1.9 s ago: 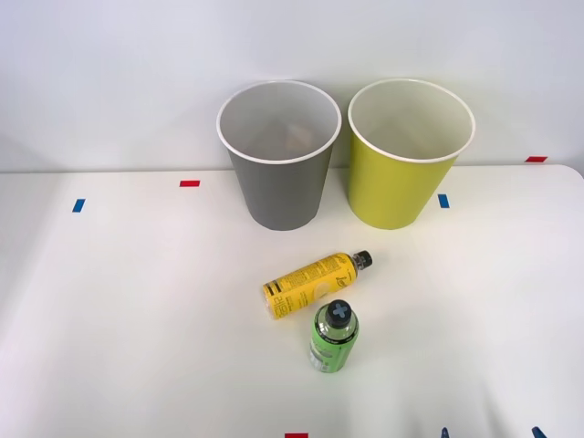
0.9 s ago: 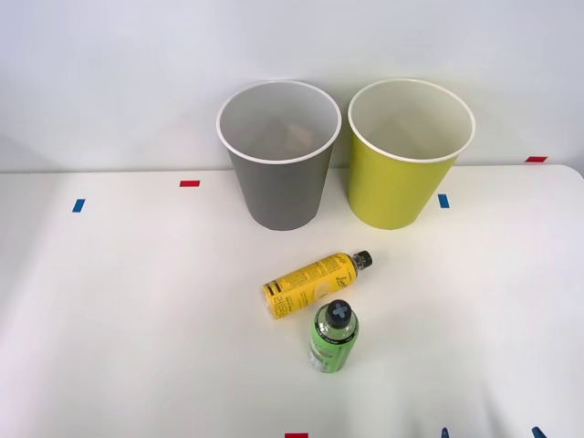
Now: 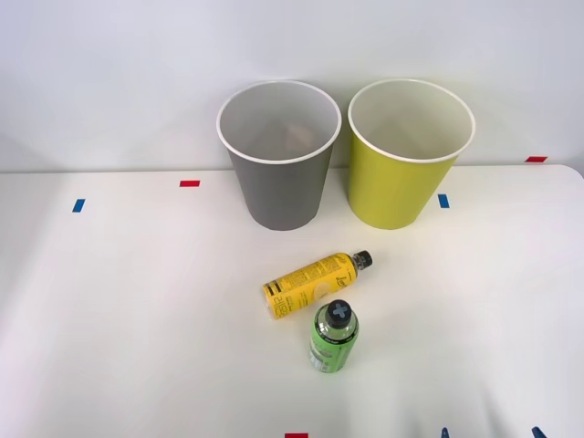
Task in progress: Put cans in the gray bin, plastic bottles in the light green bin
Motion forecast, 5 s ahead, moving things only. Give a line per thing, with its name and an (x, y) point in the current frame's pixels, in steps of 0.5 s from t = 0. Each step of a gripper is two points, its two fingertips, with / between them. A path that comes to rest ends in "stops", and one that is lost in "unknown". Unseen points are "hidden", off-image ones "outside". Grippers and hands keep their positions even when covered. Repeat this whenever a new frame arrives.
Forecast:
robot's right gripper: (449, 434)/(533, 433) (449, 434)/(533, 433) (449, 434)/(533, 433) (449, 434)/(533, 433) (449, 434)/(533, 433) (448, 433)/(532, 433) outside/(512, 431) (390, 427)/(464, 399) (349, 389)/(416, 353) (321, 354)/(382, 321) (300, 322)/(360, 290)

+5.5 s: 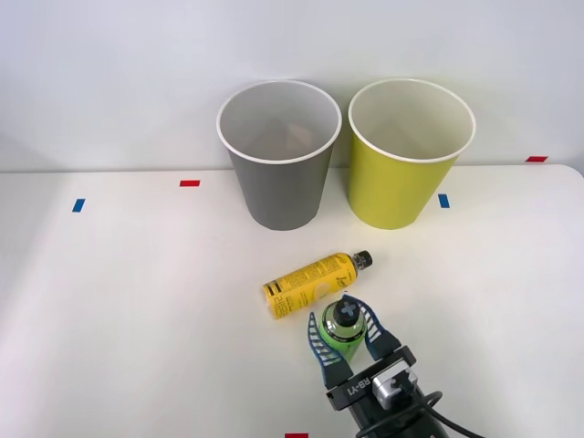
green-labeled plastic bottle: (340, 335) (348, 331) (355, 277) (349, 207) (359, 142) (370, 81) (404, 57) (422, 44) (409, 116) (392, 158) (385, 150)
robot's right gripper: (315, 312)/(340, 299) (331, 311)/(343, 305) (338, 255)/(351, 250) (334, 183)/(347, 179) (333, 101)/(347, 99) (355, 42)/(370, 41) (400, 11)/(414, 10) (417, 14)/(431, 12) (389, 20)/(454, 10) (393, 56)/(463, 47) (416, 135)/(489, 128)

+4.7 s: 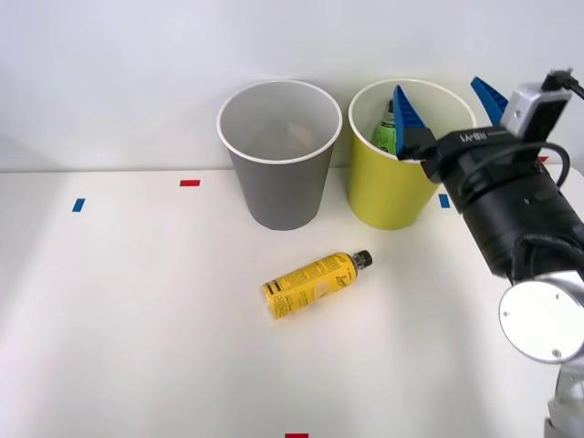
green-labeled plastic bottle: (386, 150) (384, 151) (385, 151) (396, 159) (407, 167) stops
robot's right gripper: (402, 89)/(473, 82) (431, 172)/(507, 167) (447, 240)/(526, 239) (451, 297)/(535, 298) (442, 351)/(521, 350) (429, 359)/(504, 352) (425, 367)/(493, 357) (442, 408)/(512, 398) outside outside outside

